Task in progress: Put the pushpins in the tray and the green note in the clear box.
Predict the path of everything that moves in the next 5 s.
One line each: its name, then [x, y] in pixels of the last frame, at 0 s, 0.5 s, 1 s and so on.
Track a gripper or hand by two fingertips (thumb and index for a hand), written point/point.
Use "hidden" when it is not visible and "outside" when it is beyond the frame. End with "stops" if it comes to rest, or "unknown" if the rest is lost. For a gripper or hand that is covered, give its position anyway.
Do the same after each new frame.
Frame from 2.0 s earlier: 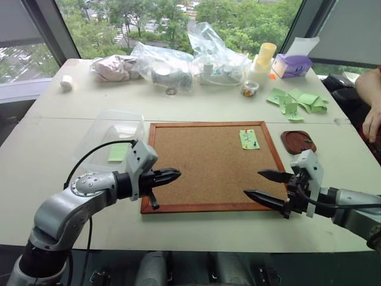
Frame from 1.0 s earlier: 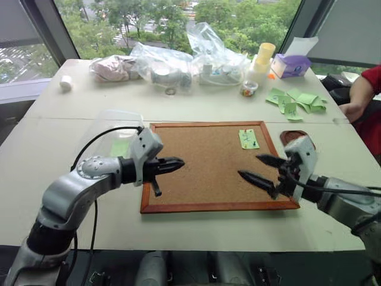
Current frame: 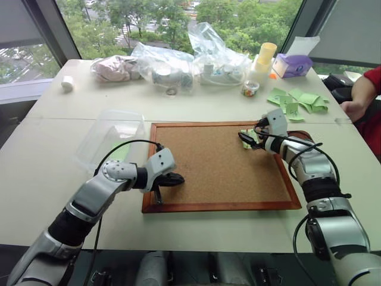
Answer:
red pushpin: [246, 131] [245, 130] [250, 122] [272, 123] [308, 137] [294, 139] [295, 144] hidden hidden [297, 147] hidden
blue pushpin: hidden [255, 144] [256, 143] [255, 142] [251, 141] [252, 141] [251, 142] [251, 142] [252, 142] [253, 142] [268, 130]
right gripper: [238, 133]/[257, 125] [243, 129]/[249, 127] [249, 120]/[252, 119] [271, 121]/[273, 120] [307, 135]/[310, 135] [291, 135]/[296, 134] [277, 137]/[296, 133] [252, 141]/[274, 135] [248, 142]/[266, 138] [251, 141]/[257, 140] [266, 129]/[270, 128]
human hand: [341, 104]/[344, 117] [340, 104]/[344, 117] [340, 104]/[344, 117] [338, 103]/[342, 116] [333, 101]/[338, 114] [333, 102]/[338, 115] [332, 103]/[338, 115] [333, 103]/[338, 116] [333, 104]/[339, 116] [336, 106]/[342, 118] [336, 108]/[345, 120]

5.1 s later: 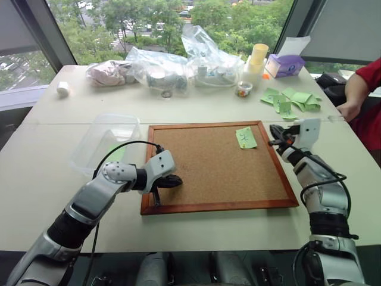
green note with handwriting: [246, 138] [246, 138] [246, 138] [246, 138] [246, 138] [247, 138] [248, 133] [247, 113] [242, 108] [237, 109] [232, 119]
blue pushpin: [271, 127] [286, 134] [289, 144] [288, 145] [288, 145] [288, 145] [289, 145] hidden hidden hidden hidden
yellow pushpin: [244, 145] [244, 145] [243, 145] [243, 145] [243, 145] [243, 145] [243, 140] [243, 123] [237, 119] [233, 120] [232, 118]
left gripper: [182, 182]/[181, 180] [182, 182]/[181, 180] [182, 182]/[181, 180] [182, 182]/[181, 180] [182, 182]/[181, 180] [182, 182]/[181, 180] [183, 182]/[182, 179] [194, 170]/[192, 166] [226, 118]/[221, 117] [239, 108]/[234, 109] [234, 116]/[232, 116]
right gripper: [270, 126]/[273, 125] [284, 129]/[292, 128] [285, 133]/[300, 132] [273, 132]/[287, 132] [255, 139]/[263, 138] [241, 144]/[244, 143] [241, 140]/[245, 138] [241, 124]/[243, 121] [236, 120]/[238, 118] [232, 120]/[234, 117] [232, 119]/[234, 116]
human hand: [336, 108]/[345, 120] [338, 108]/[347, 121] [338, 109]/[348, 121] [339, 110]/[347, 122] [339, 112]/[347, 123] [340, 114]/[347, 125] [342, 114]/[349, 125] [346, 114]/[353, 125] [347, 114]/[354, 124] [349, 114]/[356, 123] [350, 113]/[357, 123]

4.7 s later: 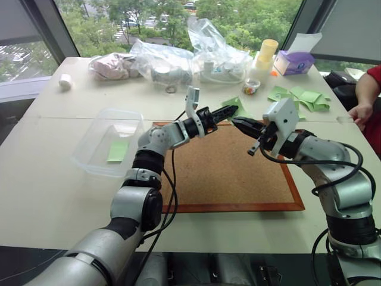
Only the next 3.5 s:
green note with handwriting: [236, 110] [229, 125] [228, 141] [226, 151] [225, 153] [223, 145] hidden [110, 145]
yellow pushpin: [232, 120] [232, 116] [278, 133] [296, 138] [292, 139] [291, 140] hidden hidden
left gripper: [238, 107]/[234, 110] [232, 121]/[230, 120] [235, 138]/[233, 136] [234, 149]/[231, 145] [232, 151]/[229, 147] [230, 142]/[227, 139] [148, 122]/[146, 121] [102, 128]/[98, 127]
right gripper: [231, 121]/[233, 118] [232, 117]/[234, 114] [277, 133]/[279, 131] [295, 138]/[298, 136] [290, 134]/[301, 132] [293, 126]/[314, 129] [254, 130]/[272, 120] [216, 152]/[226, 128]

